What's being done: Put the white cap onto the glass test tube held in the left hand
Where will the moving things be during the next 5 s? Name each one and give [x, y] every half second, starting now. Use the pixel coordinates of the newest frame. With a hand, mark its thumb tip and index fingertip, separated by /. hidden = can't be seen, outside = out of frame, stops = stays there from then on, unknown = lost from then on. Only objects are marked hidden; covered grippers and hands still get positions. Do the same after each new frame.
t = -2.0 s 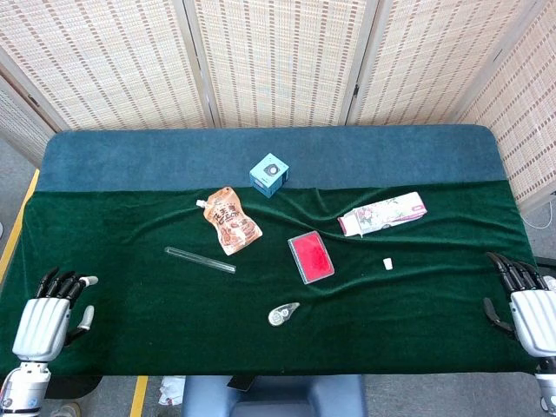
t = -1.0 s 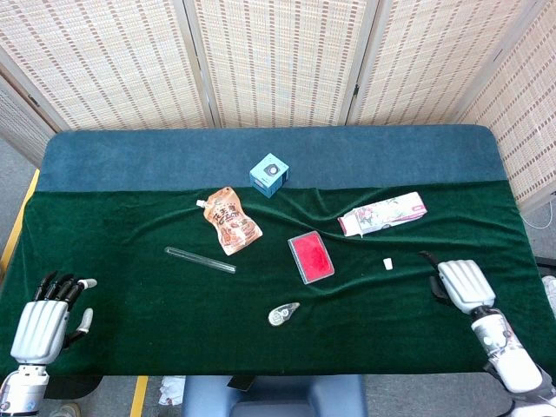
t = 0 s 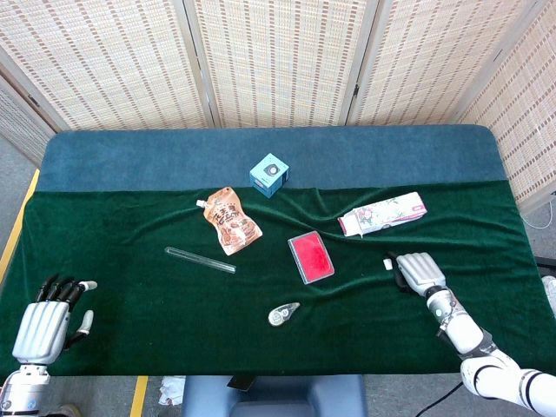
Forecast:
small white cap: [387, 264] [392, 270] [395, 271] [395, 271] [395, 271] [395, 271] [395, 271] [395, 271] [397, 264] [420, 255] [425, 259]
left robot hand: [90, 312]/[96, 284] [91, 313]/[96, 285] [91, 313]/[96, 285] [93, 313]/[99, 285] [94, 315]/[100, 287] [94, 315]/[100, 287] [94, 315]/[100, 287] [92, 315]/[98, 287] [108, 291]/[116, 268] [168, 264]/[176, 248] [189, 266]/[196, 250]
right robot hand: [397, 272]/[388, 255] [404, 280]/[395, 264] [411, 281]/[398, 265] [411, 292]/[407, 250] [405, 280]/[404, 254] [400, 276]/[398, 257] [397, 276]/[395, 259] [396, 275]/[395, 262] [399, 269]/[397, 256] [422, 262]/[420, 248] [426, 265]/[425, 252]

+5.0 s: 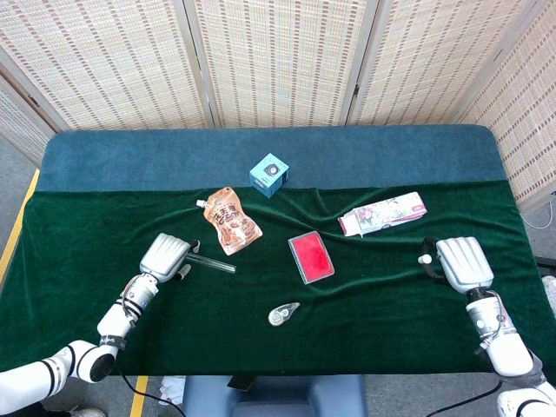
small white cap: [425, 259] [427, 261] [427, 262] [427, 261] [417, 259] [367, 266] [312, 277] [295, 285] [295, 287] [290, 289] [284, 290]
glass test tube: [201, 260] [201, 260] [201, 260] [201, 259] [204, 259] [219, 269] [246, 285] [255, 289] stops
left robot hand: [189, 266]/[196, 250] [196, 267]/[201, 254] [198, 265]/[202, 255] [199, 264]/[203, 254] [202, 264]/[205, 255] [216, 274]/[220, 264] [244, 291]/[248, 280] [253, 295]/[258, 284] [255, 297]/[260, 285] stops
right robot hand: [426, 265]/[425, 252] [428, 267]/[428, 253] [428, 268]/[428, 254] [428, 267]/[428, 253] [419, 265]/[418, 252] [371, 272]/[368, 258] [317, 283]/[310, 267] [301, 292]/[293, 276] [300, 294]/[292, 277] [295, 297]/[288, 279] [291, 297]/[281, 280]

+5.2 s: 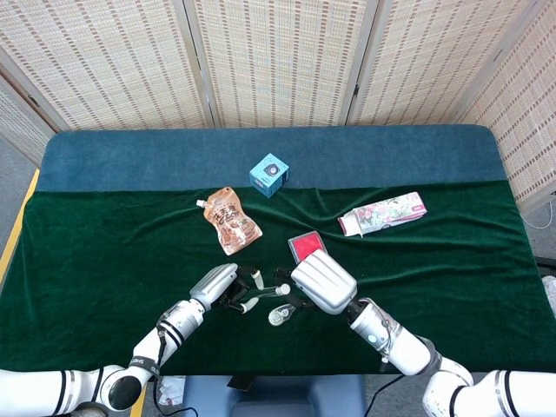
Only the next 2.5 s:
small white cap: [282, 290] [281, 289] [281, 288] [272, 293] [250, 286] [242, 283]
glass test tube: [255, 293] [253, 292] [251, 291] [239, 287] [219, 279] [211, 276]
left robot hand: [257, 299]/[261, 288] [255, 298]/[259, 287] [252, 296]/[256, 286] [235, 292]/[239, 282] [213, 283]/[217, 273] [205, 280]/[208, 270]
right robot hand: [289, 297]/[279, 281] [287, 296]/[277, 278] [287, 294]/[277, 276] [303, 289]/[281, 243] [347, 272]/[334, 222] [374, 265]/[368, 215]

